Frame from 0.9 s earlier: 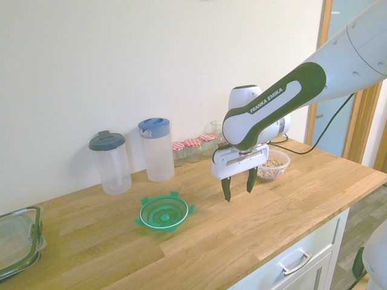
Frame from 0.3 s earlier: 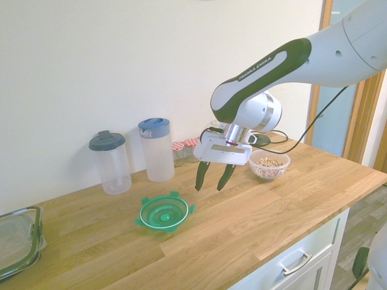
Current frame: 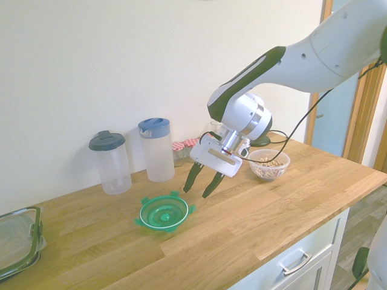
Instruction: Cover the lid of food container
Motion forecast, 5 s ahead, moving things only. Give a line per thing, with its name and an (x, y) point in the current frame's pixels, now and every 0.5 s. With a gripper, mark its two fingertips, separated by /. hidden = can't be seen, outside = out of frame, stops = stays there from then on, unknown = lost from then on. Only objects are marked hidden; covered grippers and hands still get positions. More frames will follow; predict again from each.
green round lid: (164, 213) (164, 213) (164, 213) (164, 213) (161, 213) (163, 207) (192, 180) (222, 154) (255, 127) (278, 115) (286, 122)
robot gripper: (185, 192)/(204, 198) (175, 195)/(194, 201) (166, 199)/(184, 205) (163, 203)/(179, 208) (167, 206)/(177, 208) (175, 201)/(178, 202) (202, 171)/(205, 171) (229, 142)/(232, 140) (257, 113)/(261, 110) (274, 101)/(277, 96) (279, 111)/(280, 106)

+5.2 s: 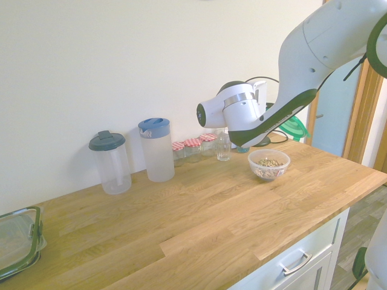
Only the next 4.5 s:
green round lid: (288, 126) (283, 130) (278, 134) (275, 138) (278, 140) (278, 142) (277, 145) (273, 150) (270, 155) (268, 158)
robot gripper: (280, 116)/(281, 111) (276, 121)/(276, 116) (271, 126)/(272, 121) (268, 130)/(270, 125) (271, 132)/(272, 127) (272, 134)/(273, 129) (270, 139)/(272, 131) (265, 148)/(270, 134) (261, 158)/(267, 137) (259, 163)/(266, 138)

